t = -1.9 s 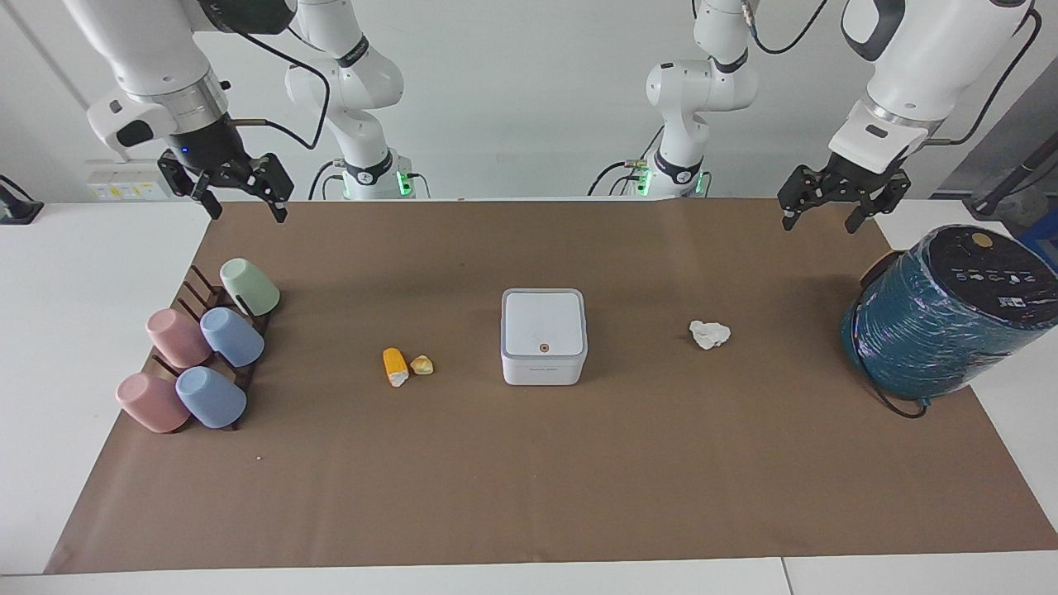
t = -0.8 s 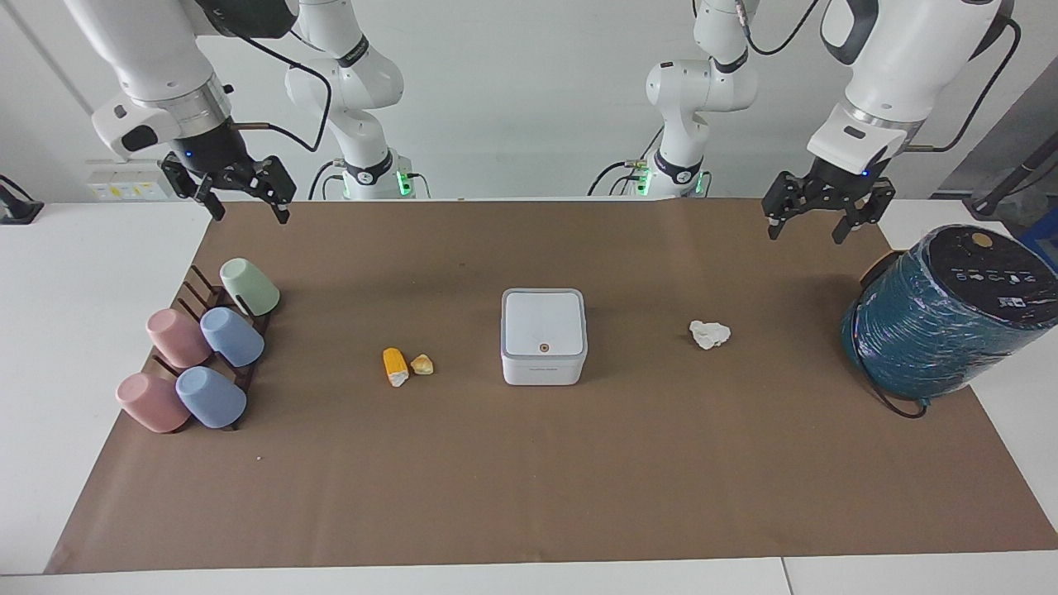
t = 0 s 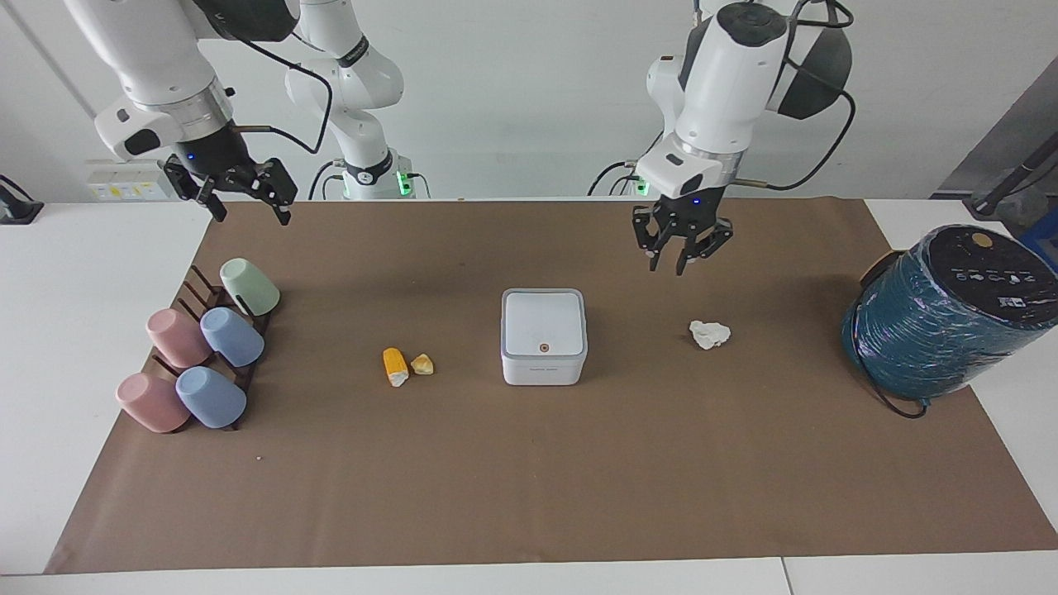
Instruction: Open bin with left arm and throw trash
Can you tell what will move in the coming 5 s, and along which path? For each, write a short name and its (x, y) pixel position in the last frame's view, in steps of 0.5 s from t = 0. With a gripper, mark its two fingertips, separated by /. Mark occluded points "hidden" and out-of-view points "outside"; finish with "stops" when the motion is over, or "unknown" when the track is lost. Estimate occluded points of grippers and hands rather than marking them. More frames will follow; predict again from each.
orange and white scrap: (395, 367) (395, 367) (395, 367) (395, 367) (395, 367) (394, 367) (389, 368) (411, 346) (483, 339) (525, 339) (520, 348)
robot's left gripper: (652, 268)/(677, 272) (595, 307)/(596, 307) (562, 328)/(563, 328) (548, 346)/(549, 346) (547, 344)/(547, 344) (598, 293)/(598, 293) (652, 299)/(660, 300) (675, 316)/(723, 321) (699, 333)/(747, 337) (692, 331)/(737, 335) (701, 334)/(719, 336)
robot's right gripper: (224, 217)/(284, 221) (224, 217)/(284, 221) (234, 234)/(294, 236) (307, 312)/(362, 306) (348, 375)/(396, 363) (364, 369)/(408, 357) (380, 368)/(397, 364) (413, 339)/(432, 337) (513, 328)/(530, 327) (525, 327)/(542, 327) (509, 323)/(553, 323)

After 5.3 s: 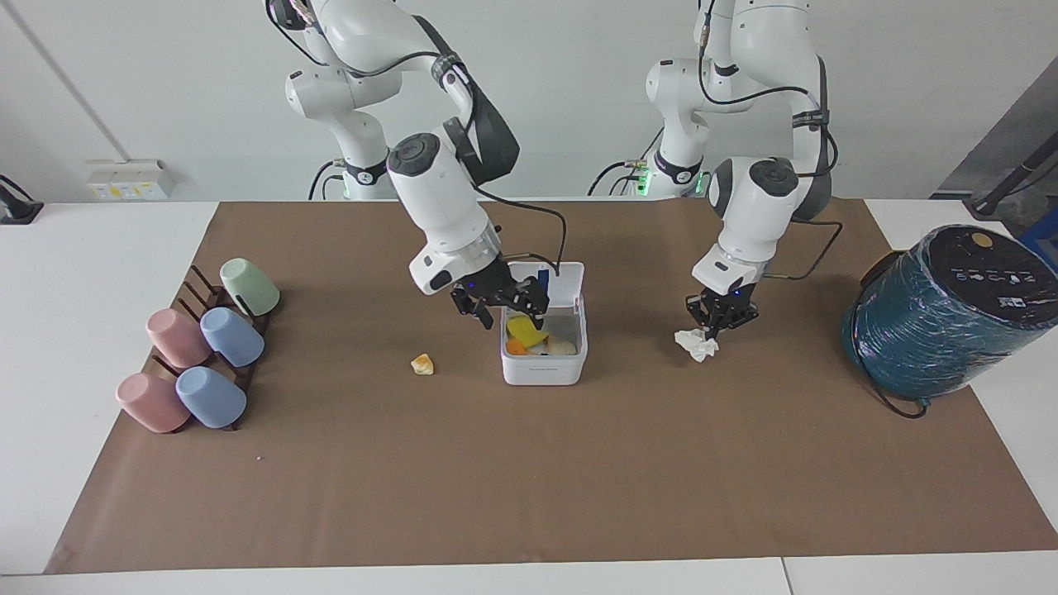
small pale yellow scrap: (422, 365) (422, 365) (422, 365) (419, 366) (415, 368) (426, 352) (483, 332) (532, 330) (534, 343) stops
crumpled white tissue: (696, 344) (665, 332) (595, 314) (558, 312) (559, 327) stops
robot's left gripper: (710, 340)/(711, 340) (696, 329)/(697, 329) (603, 310)/(605, 310) (548, 294)/(565, 300) (567, 286)/(617, 299) (680, 265)/(731, 269) (772, 240)/(828, 247) (799, 224)/(858, 229) (791, 219)/(848, 224) stops
robot's right gripper: (490, 327)/(537, 327) (386, 354)/(437, 349) (376, 369)/(422, 354) (392, 372)/(435, 356) (410, 372)/(422, 368) (417, 353)/(421, 352) (502, 325)/(505, 325) (533, 323)/(539, 323) (516, 320)/(556, 320) (451, 337)/(501, 339) (311, 318)/(367, 319)

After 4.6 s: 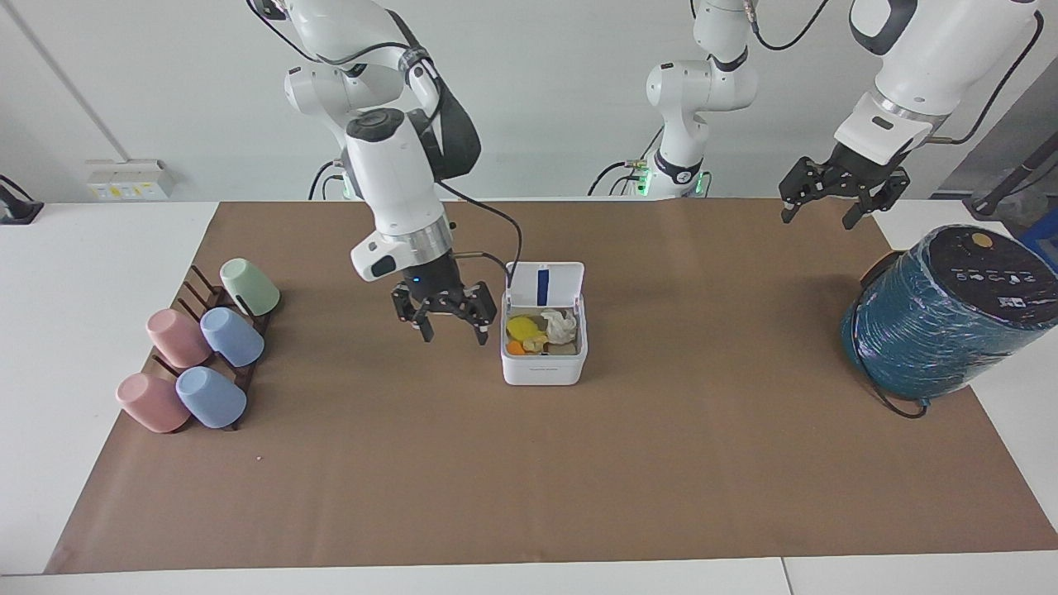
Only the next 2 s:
robot's right gripper: (429, 339)/(479, 342) (287, 306)/(345, 307) (220, 231)/(281, 233) (221, 217)/(282, 218) (215, 215)/(278, 217)

